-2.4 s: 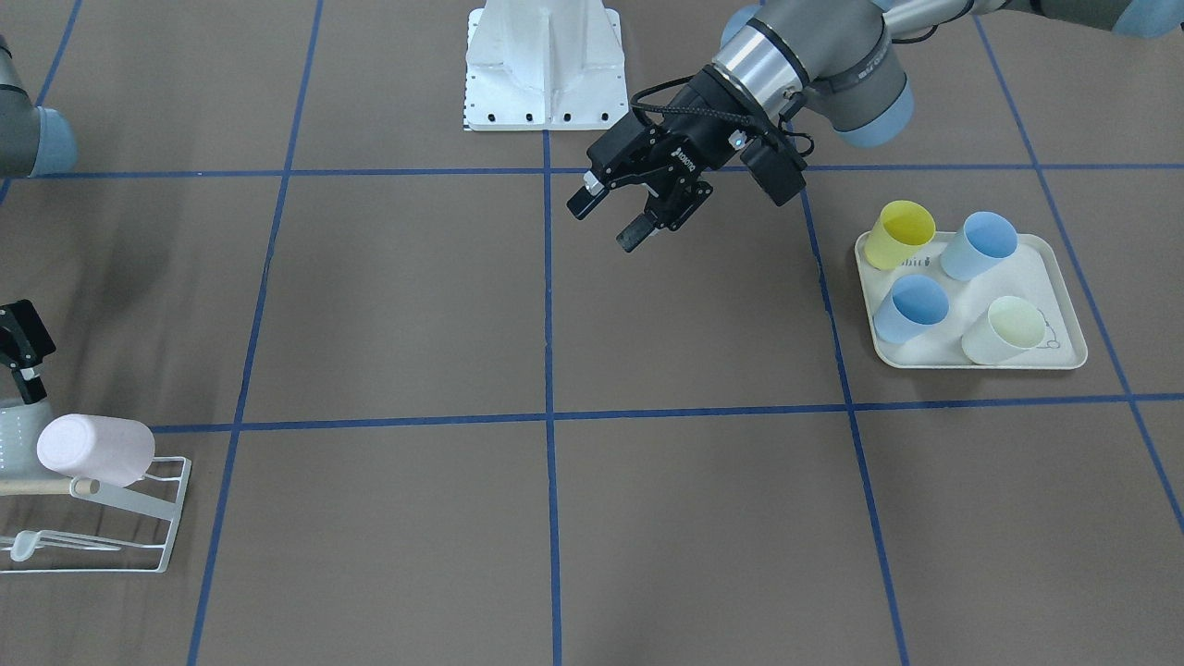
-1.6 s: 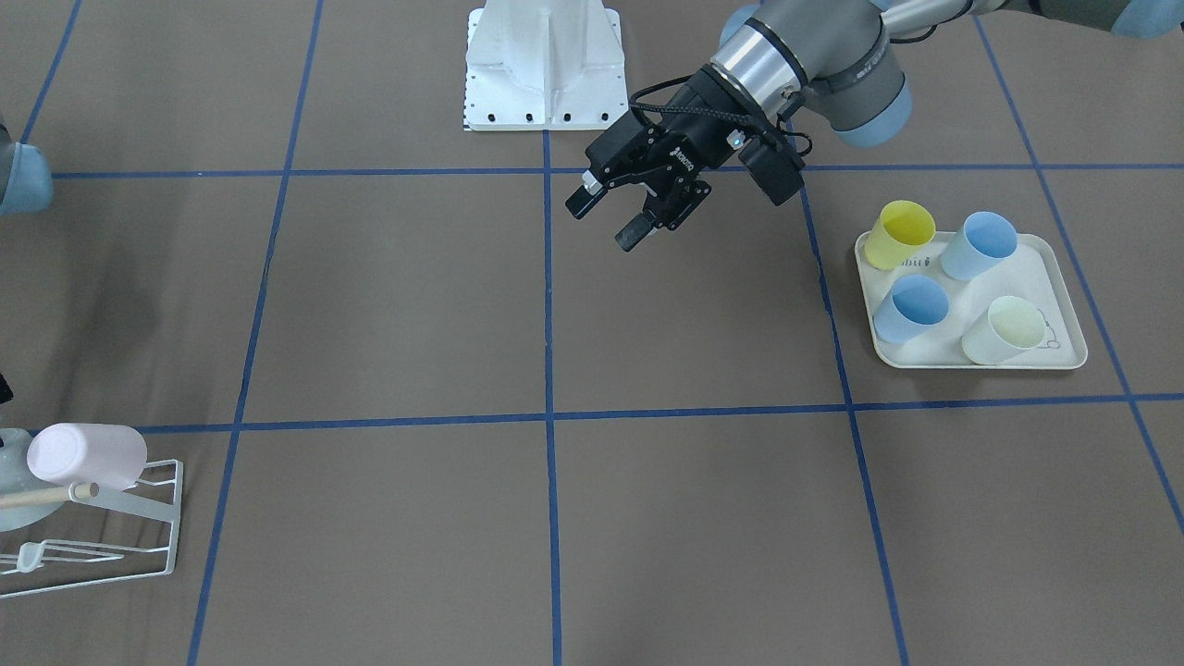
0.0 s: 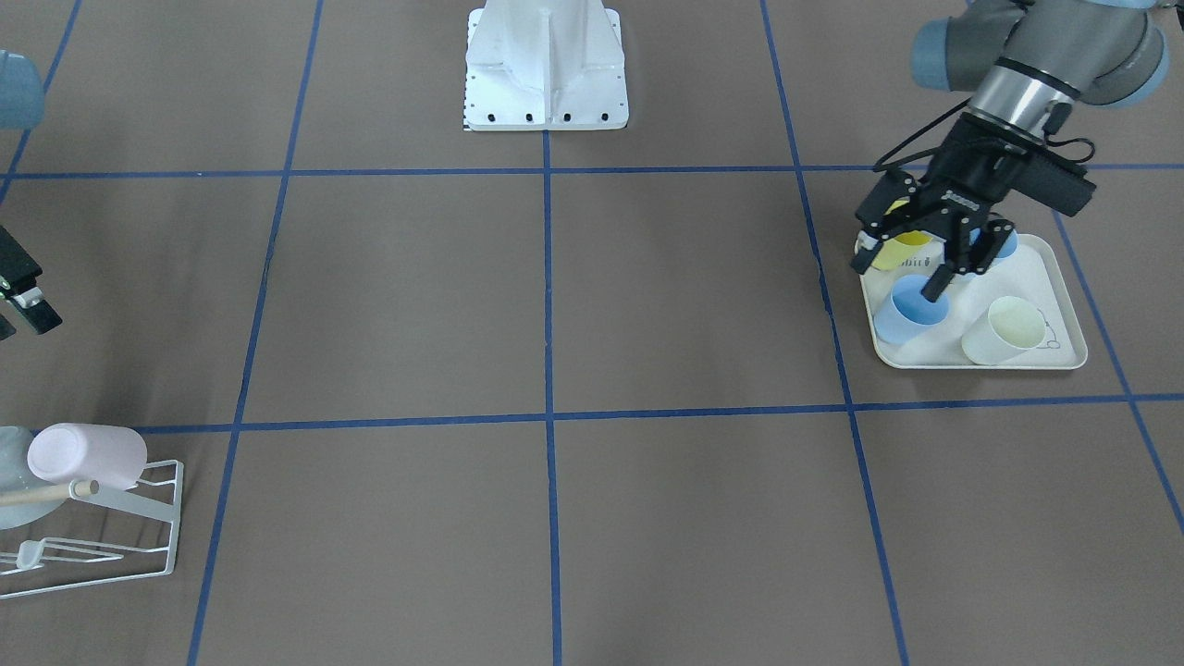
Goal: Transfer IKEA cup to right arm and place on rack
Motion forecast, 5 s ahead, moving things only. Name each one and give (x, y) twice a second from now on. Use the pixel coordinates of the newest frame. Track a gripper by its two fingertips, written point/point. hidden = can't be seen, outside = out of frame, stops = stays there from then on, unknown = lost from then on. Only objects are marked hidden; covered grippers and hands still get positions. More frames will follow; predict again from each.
cream white cup: (1003, 331) (1003, 331) (1003, 331) (1007, 329) (1012, 326) (1017, 323) (1030, 326) (1019, 325) (849, 272) (679, 219) (510, 166)
robot's left gripper: (916, 298)/(852, 271) (1060, 316)/(984, 296) (1094, 323)/(1028, 309) (1077, 331)/(1026, 321) (1060, 334)/(1023, 327) (1030, 324)/(1029, 323) (1099, 323)/(1098, 323) (1068, 323)/(1066, 322) (844, 281)/(843, 281) (624, 212)/(624, 212) (551, 174)/(551, 173)
robot's right gripper: (48, 330)/(4, 339) (69, 322)/(28, 331) (76, 319)/(35, 328) (78, 316)/(37, 325) (78, 313)/(37, 324) (79, 314)/(38, 324) (94, 314)/(61, 321) (153, 302)/(144, 300) (240, 271)/(241, 264) (371, 227)/(376, 219) (414, 192)/(431, 188)

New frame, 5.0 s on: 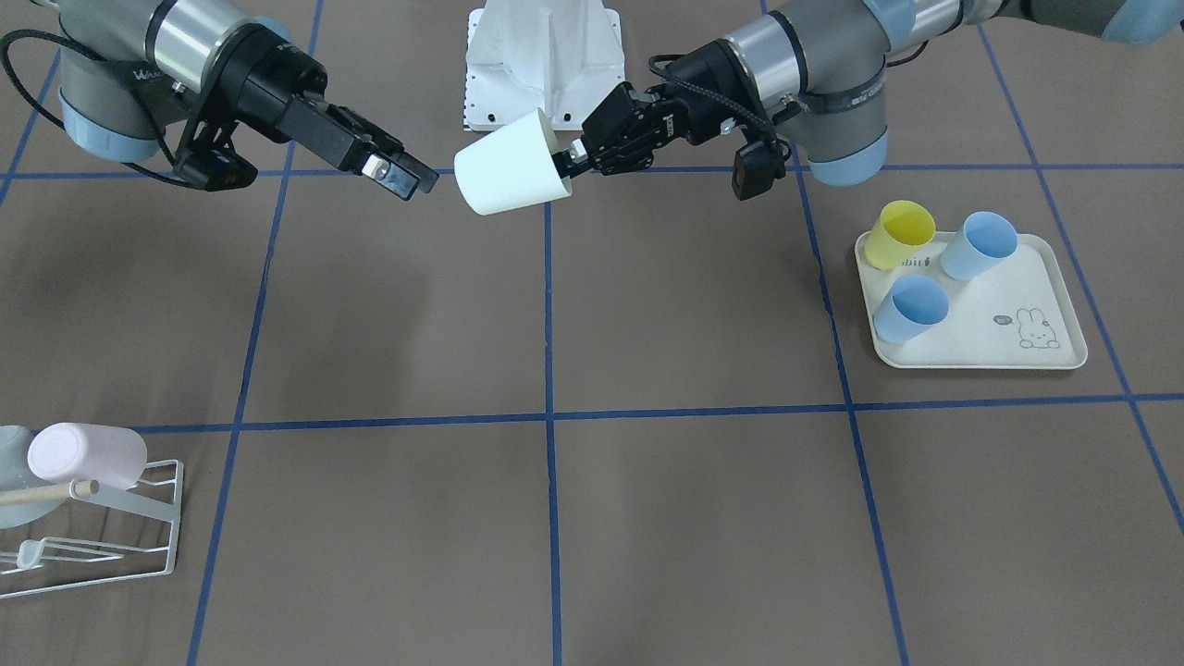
cream white cup: (511, 166) (494, 164) (478, 161) (461, 158) (459, 157) (442, 167) (330, 231) (218, 295) hidden hidden hidden
robot's left gripper: (552, 174)/(552, 173) (517, 173)/(516, 172) (510, 169)/(509, 168) (502, 165)/(501, 164) (500, 169)/(500, 168) (503, 172)/(498, 163) (538, 191)/(518, 157) (562, 217)/(542, 186) (565, 225)/(543, 196) (566, 230)/(544, 202) (567, 234)/(545, 207)
robot's right gripper: (414, 192)/(430, 188) (425, 190)/(444, 183) (419, 196)/(444, 185) (417, 200)/(446, 186) (419, 193)/(447, 180) (429, 190)/(449, 181) (382, 210)/(396, 212) (206, 292)/(201, 306) outside outside outside

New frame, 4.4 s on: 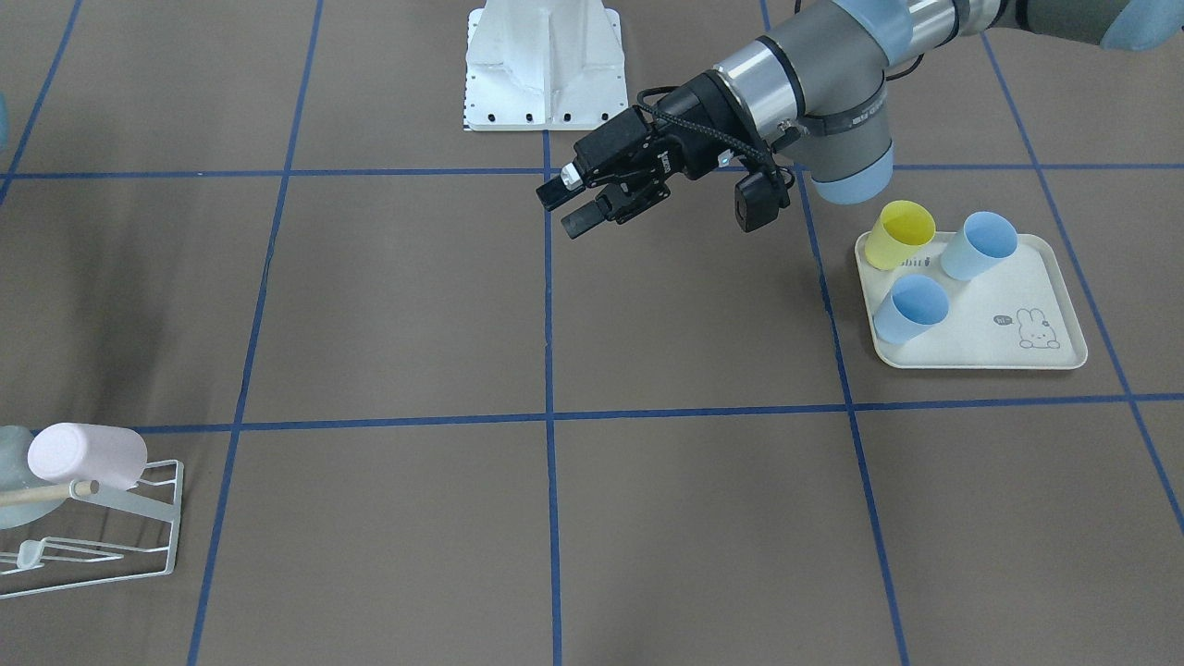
robot's left gripper: (566, 229)/(544, 201) (567, 234)/(545, 207) (567, 234)/(545, 208) (567, 233)/(545, 207) (567, 233)/(545, 205) (567, 233)/(545, 206) (568, 233)/(546, 206) (612, 244)/(590, 215) (773, 281)/(734, 254) (935, 272)/(875, 256) (1014, 257)/(955, 242)
robot's right gripper: outside outside outside outside outside outside outside outside outside (21, 332)/outside (54, 312)/(3, 330)

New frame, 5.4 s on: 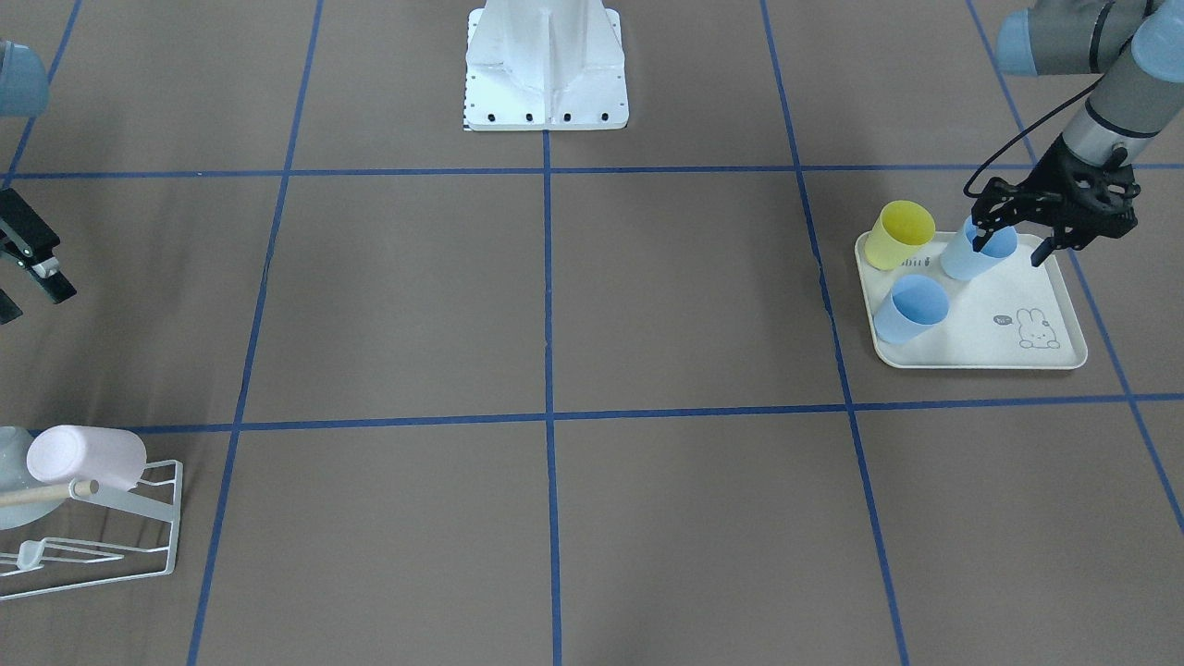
light blue cup: (979, 246) (979, 246) (979, 246) (998, 248) (1024, 251) (1051, 253) (863, 228) (662, 201) (577, 184) (519, 169) (496, 158)
robot's left gripper: (1031, 262)/(977, 248) (1032, 246)/(981, 233) (1029, 243)/(992, 234) (1009, 242)/(1007, 241) (1097, 246)/(1096, 246) (1106, 246)/(1104, 246) (920, 221)/(919, 220) (692, 203)/(691, 203) (596, 188)/(595, 187) (557, 176)/(556, 175) (535, 163)/(535, 162)
robot's right gripper: (65, 300)/(14, 320) (67, 299)/(16, 318) (68, 299)/(17, 318) (68, 299)/(18, 318) (82, 299)/(35, 318) (134, 288)/(101, 305) (224, 268)/(211, 279) (307, 218)/(309, 226) (385, 184)/(401, 180) (401, 177)/(434, 166) (405, 176)/(439, 165)

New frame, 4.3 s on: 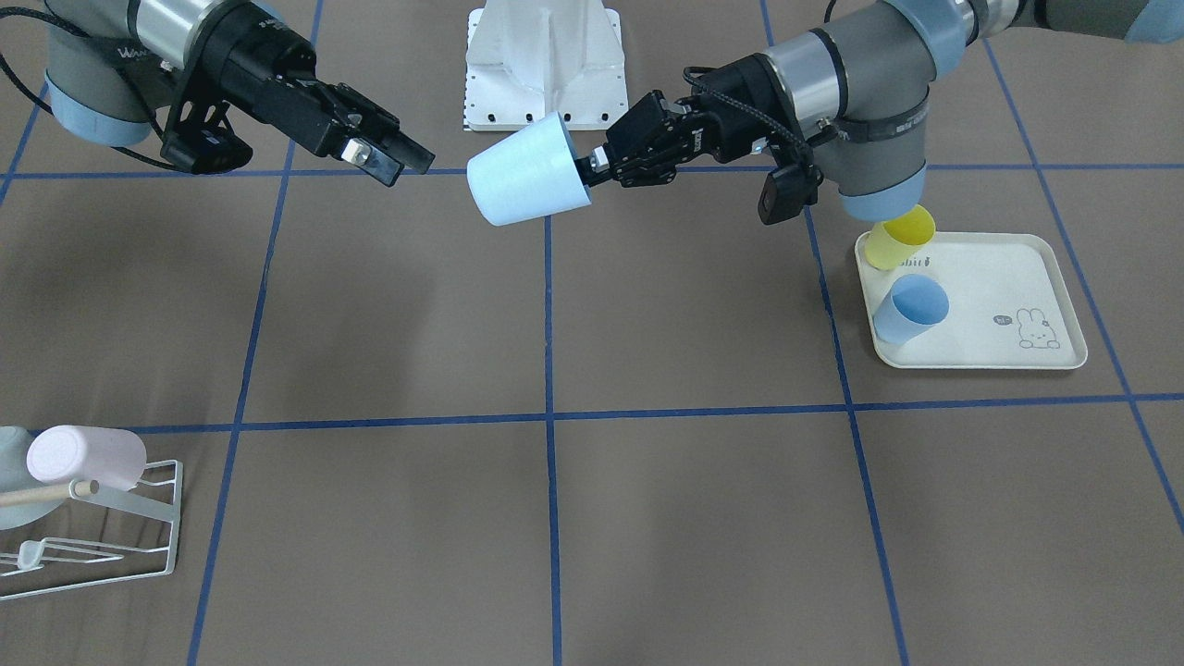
light blue cup: (529, 174) (506, 163) (484, 151) (470, 146) (460, 145) (403, 204) (345, 264) (248, 361) (101, 505) (30, 548) (0, 550)
robot's left gripper: (568, 180)/(567, 179) (544, 168)/(543, 167) (526, 159)/(525, 158) (505, 155)/(505, 154) (501, 155)/(500, 152) (517, 168)/(500, 135) (541, 186)/(523, 150) (556, 201)/(538, 166) (566, 213)/(547, 180) stops
robot's right gripper: (399, 178)/(427, 169) (403, 177)/(437, 165) (408, 175)/(442, 162) (416, 171)/(451, 158) (422, 170)/(453, 159) (429, 170)/(453, 162) (381, 218)/(385, 231) (228, 355)/(194, 366) (82, 517)/(23, 514) (12, 577)/outside outside

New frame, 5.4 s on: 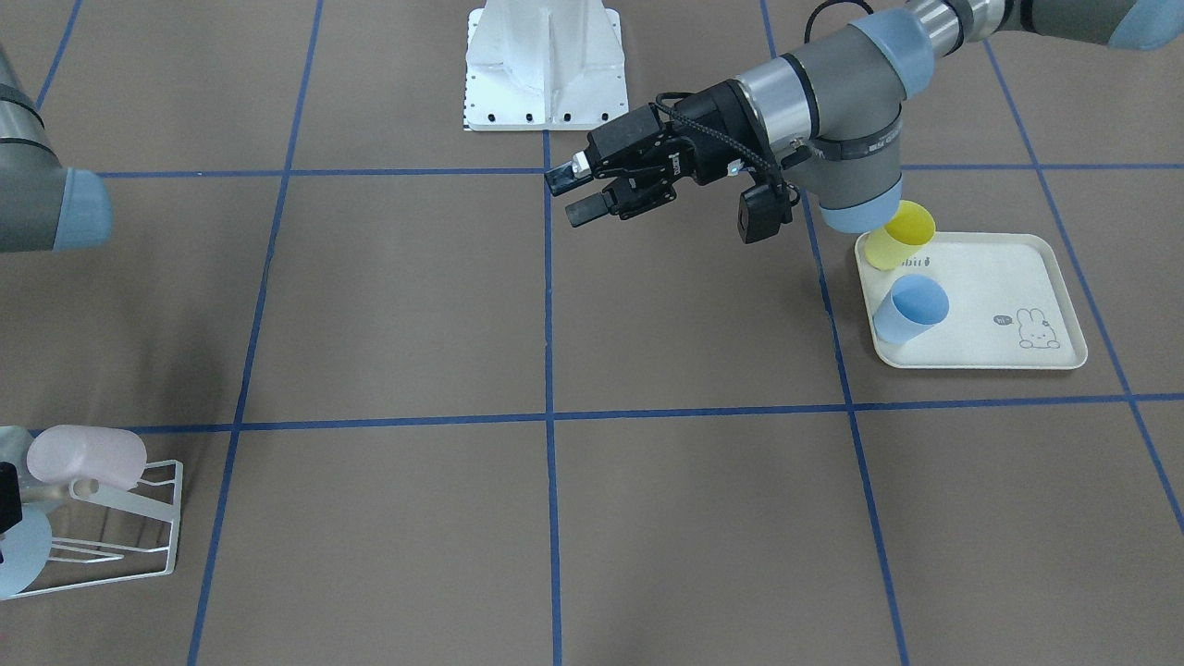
light blue cup: (0, 548) (3, 549) (25, 554) (49, 560) (59, 561) stops
robot's left gripper: (568, 216)/(550, 185) (569, 216)/(551, 184) (569, 215)/(552, 183) (631, 247)/(613, 214) (825, 298)/(801, 264) (961, 317)/(923, 292) (1046, 293)/(997, 281) (985, 253)/(944, 239) (940, 239)/(903, 227) (936, 238)/(908, 231) (923, 235)/(921, 234)
robot's right gripper: outside outside (22, 559)/outside (39, 553)/outside (44, 460)/outside (58, 375)/outside (79, 363)/(17, 363) (104, 342)/(52, 343) (109, 338)/(57, 340) (109, 338)/(58, 340) (122, 335)/(70, 338)

